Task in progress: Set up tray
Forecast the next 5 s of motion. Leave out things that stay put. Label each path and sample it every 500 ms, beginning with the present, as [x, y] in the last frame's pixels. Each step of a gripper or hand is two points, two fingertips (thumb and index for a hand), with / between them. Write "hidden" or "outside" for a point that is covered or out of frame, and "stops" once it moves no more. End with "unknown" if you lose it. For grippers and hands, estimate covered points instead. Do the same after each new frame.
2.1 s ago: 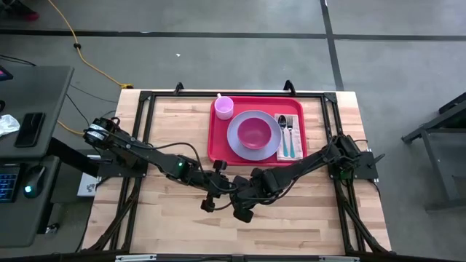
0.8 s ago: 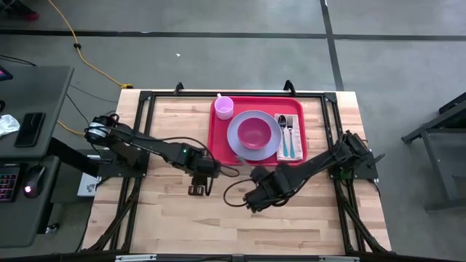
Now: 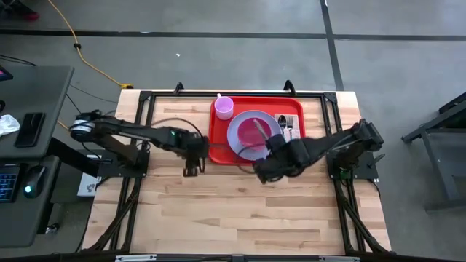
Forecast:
knife with cream handle: [267, 139] [275, 117] [288, 124] [296, 130] [297, 131] [297, 132] stops
robot's left gripper: [201, 157]/[201, 165] [197, 128]/[198, 136] [195, 118]/[197, 126] [195, 114]/[197, 121] stops
robot's right gripper: [274, 158]/[277, 157] [277, 137]/[280, 136] [283, 134]/[286, 133] [297, 143]/[300, 143] [295, 141]/[297, 141] [293, 139]/[295, 140] [294, 140]/[296, 141] [293, 142]/[295, 142] [294, 143]/[297, 144] stops

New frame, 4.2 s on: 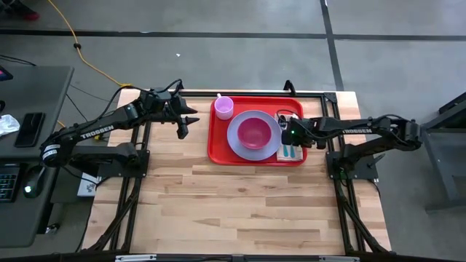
robot's left gripper: [197, 111]/[199, 119] [197, 111]/[199, 119] [197, 111]/[199, 119] [197, 111]/[199, 119] [197, 111]/[199, 119] [197, 111]/[199, 119] [195, 110]/[197, 118] [187, 106]/[190, 114] [180, 109]/[183, 115] [175, 113]/[177, 120] [167, 122]/[168, 128]
robot's right gripper: [294, 143]/[297, 144] [294, 144]/[297, 145] [294, 146]/[297, 146] [294, 147]/[297, 147] [292, 147]/[300, 148] [292, 146]/[299, 147] [296, 140]/[299, 142] [293, 127]/[293, 127] [299, 115]/[299, 115] [309, 117]/[309, 117] [310, 112]/[310, 112]

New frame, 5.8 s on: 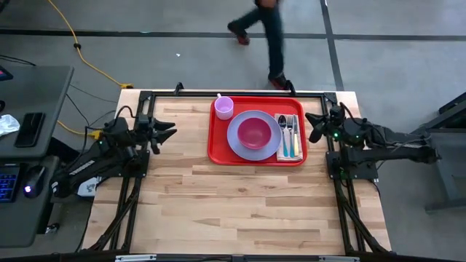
hand on the right: [275, 4]/[271, 7] [400, 39]/[396, 45] outside outside outside outside outside outside outside [438, 15]/[431, 19] [445, 4]/[438, 9]
robot's left gripper: [174, 124]/[176, 130] [181, 129]/[183, 135] [182, 135]/[183, 142] [183, 139]/[183, 145] [182, 135]/[183, 141] [182, 134]/[183, 141] [182, 135]/[183, 141] [182, 135]/[183, 141] [182, 135]/[183, 141] [182, 135]/[183, 141] [183, 139]/[184, 146]
robot's right gripper: [303, 115]/[303, 115] [304, 116]/[304, 116] [301, 122]/[301, 122] [300, 127]/[300, 127] [308, 125]/[308, 125] [305, 130]/[305, 130] [303, 134]/[303, 134] [296, 145]/[296, 145] [296, 145]/[296, 145] [292, 147]/[292, 147] [291, 150]/[291, 150]

